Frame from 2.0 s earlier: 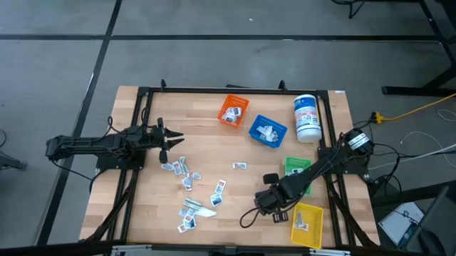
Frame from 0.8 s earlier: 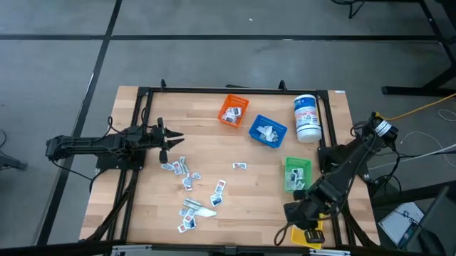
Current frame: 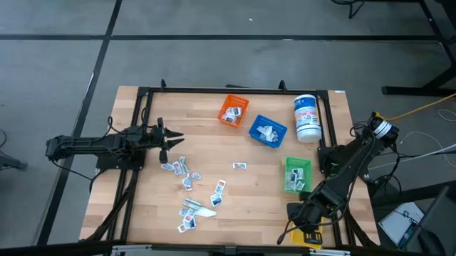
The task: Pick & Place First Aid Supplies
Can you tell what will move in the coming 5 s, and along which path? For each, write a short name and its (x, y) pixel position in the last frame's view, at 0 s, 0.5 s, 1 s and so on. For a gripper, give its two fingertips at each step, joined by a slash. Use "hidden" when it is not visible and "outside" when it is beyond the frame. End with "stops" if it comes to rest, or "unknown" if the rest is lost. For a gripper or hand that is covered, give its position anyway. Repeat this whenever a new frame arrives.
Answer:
robot's right gripper: (303, 228)/(303, 228) (301, 226)/(300, 220) (275, 207)/(274, 200) (252, 175)/(252, 169) (243, 168)/(243, 162) (238, 169)/(237, 163) (236, 168)/(235, 163) (235, 167)/(235, 166) (238, 186)/(238, 185) (260, 204)/(260, 204) (282, 222)/(282, 221)

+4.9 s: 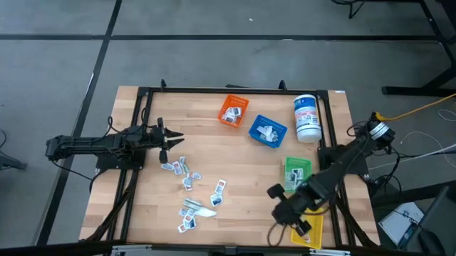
robot's right gripper: (277, 218)/(277, 218) (294, 233)/(294, 232) (305, 230)/(305, 230) (303, 227)/(303, 227) (303, 224)/(302, 221) (290, 217)/(288, 212) (261, 198)/(259, 193) (230, 190)/(229, 185) (213, 199)/(211, 194) (204, 202)/(201, 198) (202, 202)/(199, 199)

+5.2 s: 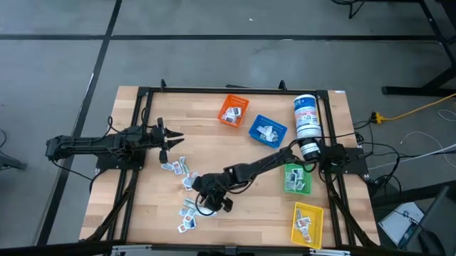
green-striped sachet: (192, 204) (192, 204) (192, 204) (192, 203) (195, 198) (200, 192) (217, 179) (235, 159) (250, 144) (263, 131) (264, 132)
white packet with red print: (192, 210) (192, 210) (193, 209) (194, 206) (195, 201) stops
robot's right gripper: (203, 205)/(199, 202) (203, 207)/(199, 204) (199, 210)/(195, 208) (197, 205)/(197, 205) (200, 199)/(199, 199) (202, 195)/(202, 195) (219, 181)/(219, 181) (239, 159)/(239, 159) (257, 143)/(257, 143) (267, 134)/(267, 134) (268, 133)/(269, 133)

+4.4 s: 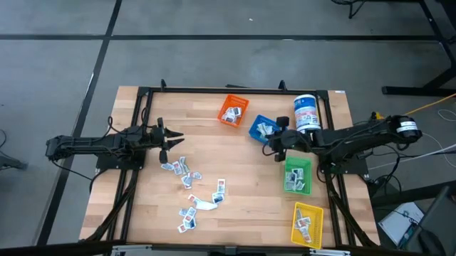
robot's right gripper: (265, 135)/(265, 135) (268, 133)/(268, 132) (268, 136)/(269, 131) (253, 138)/(254, 133) (234, 176)/(231, 170) (222, 199)/(218, 195) (222, 205)/(218, 201) (219, 211)/(215, 207) (215, 214)/(210, 209) (213, 210)/(209, 205) (212, 205)/(212, 204)

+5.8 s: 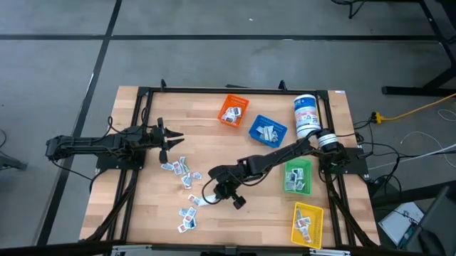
long white sachet: (208, 200) (215, 181) (223, 163) (235, 144) (254, 124) (262, 120) (267, 124) (269, 129) (269, 130) hidden hidden
robot's right gripper: (215, 197)/(215, 197) (213, 186)/(213, 185) (220, 170)/(220, 170) (244, 140)/(244, 140) (263, 124)/(263, 124) (267, 122)/(267, 122) (269, 129)/(270, 129) (273, 133)/(274, 130) (265, 129)/(268, 125) (257, 133)/(258, 128) (249, 147)/(248, 141)

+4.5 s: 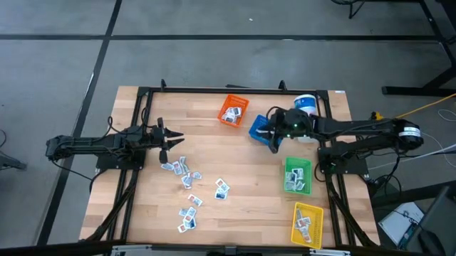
blue and white wipe packet: (221, 194) (221, 194) (221, 194) (221, 194) (221, 193) (222, 190) (223, 187) (227, 187) (238, 181) (259, 169) (284, 156)
robot's right gripper: (257, 133)/(258, 128) (249, 147)/(248, 141) (241, 175)/(238, 169) (225, 193)/(222, 188) (219, 199)/(215, 194) (221, 191)/(219, 187) (221, 189)/(221, 188) (224, 191)/(224, 191) (235, 185)/(235, 185) (255, 166)/(255, 166) (279, 158)/(279, 158)

